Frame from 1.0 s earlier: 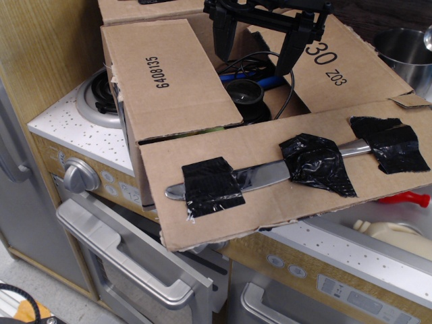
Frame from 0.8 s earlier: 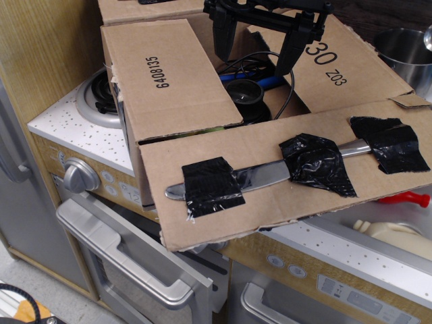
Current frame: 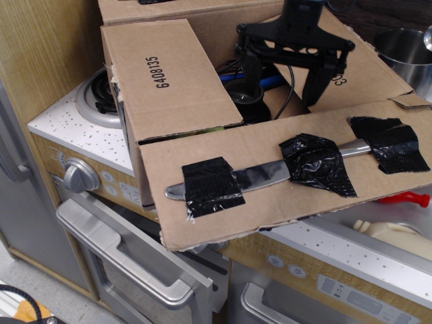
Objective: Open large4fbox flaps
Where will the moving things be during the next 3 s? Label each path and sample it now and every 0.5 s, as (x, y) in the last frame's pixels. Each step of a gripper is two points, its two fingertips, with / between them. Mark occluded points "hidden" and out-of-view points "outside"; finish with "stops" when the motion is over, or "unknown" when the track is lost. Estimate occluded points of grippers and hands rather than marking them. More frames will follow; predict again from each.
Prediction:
cardboard box flap printed 6408135: (166, 76) (166, 76) (166, 76) (163, 63) (152, 49) (107, 54) (70, 63)
black robot gripper: (250, 93)/(307, 106) (236, 111)/(291, 126) (230, 116)/(279, 137) (204, 79)/(250, 116) (169, 42)/(212, 88) (107, 36)/(149, 78) (62, 45)/(105, 81)

